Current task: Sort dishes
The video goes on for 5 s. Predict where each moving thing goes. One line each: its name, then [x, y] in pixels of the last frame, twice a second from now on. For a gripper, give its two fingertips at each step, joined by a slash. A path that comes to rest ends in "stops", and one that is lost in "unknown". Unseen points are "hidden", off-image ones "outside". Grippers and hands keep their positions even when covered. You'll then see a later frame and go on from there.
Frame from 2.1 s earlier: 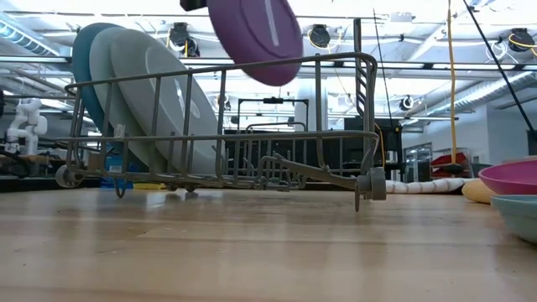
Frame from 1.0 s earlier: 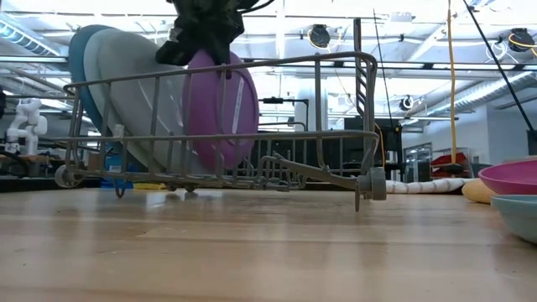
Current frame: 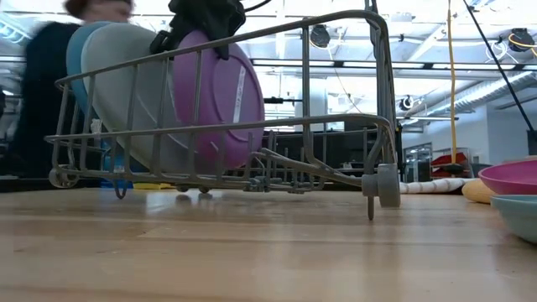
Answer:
purple plate: [219, 100] [211, 111] [208, 114] [202, 118] [196, 123] [191, 127] stops
pale green plate: [527, 218] [527, 218] [527, 218] [527, 218] [527, 218] [527, 218] [527, 218] [527, 218] [527, 218] [523, 194] [512, 135]
robot's left gripper: [220, 65]/[225, 59] [203, 75]/[215, 64] [230, 29]/[241, 12] outside [220, 46]/[222, 38] [208, 25]/[210, 20] outside outside outside outside outside

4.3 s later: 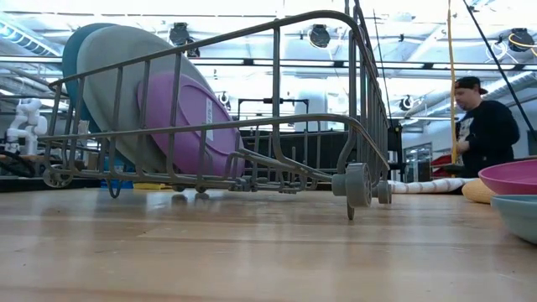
pale green plate: [527, 218] [516, 158] [506, 99] hidden hidden hidden hidden hidden hidden hidden [243, 10]

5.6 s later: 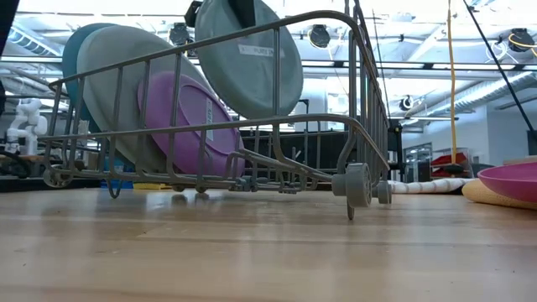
pale green plate: [248, 55] [253, 58] [242, 76] [231, 87] [227, 93] [226, 96] [222, 95] [221, 96] [239, 113] [245, 113] [251, 113]
robot's left gripper: [248, 35]/[250, 31] [254, 38]/[257, 35] [235, 59]/[238, 56] [231, 66]/[234, 63] [231, 73]/[235, 70] [230, 73]/[236, 68] [240, 69]/[246, 64] [240, 71]/[246, 65] [248, 57]/[260, 44] [258, 6]/outside [274, 27]/[278, 18]

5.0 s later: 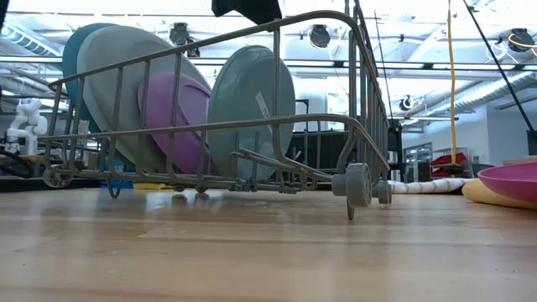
pale green plate: [251, 113] [236, 119] [228, 130] stops
robot's left gripper: [274, 27]/[278, 18] [238, 63]/[241, 61] [218, 14]/[222, 11] outside outside outside outside outside outside outside outside

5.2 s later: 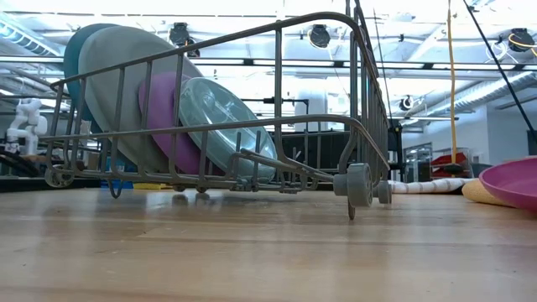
pink plate: [525, 184] [529, 162] [518, 95] [508, 28] hidden hidden hidden hidden hidden [268, 4] [261, 45]

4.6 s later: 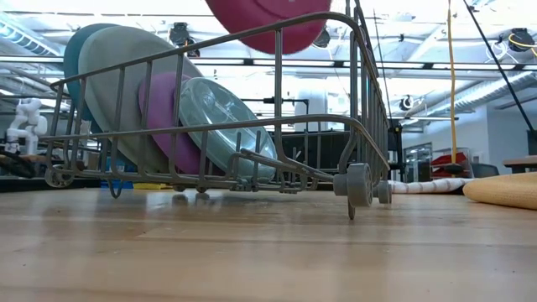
pink plate: [268, 4] [259, 55] [256, 83] [257, 84] [254, 84] [249, 82] [245, 83] [245, 94] [245, 105] [234, 124] [232, 128]
robot's left gripper: outside [260, 5]/[262, 1] [261, 30]/[263, 25] [264, 44]/[266, 40] [259, 37]/[261, 32] [251, 26]/[253, 22] [252, 35]/[255, 30] [252, 53]/[256, 47] [248, 52]/[259, 34] [239, 2]/outside outside

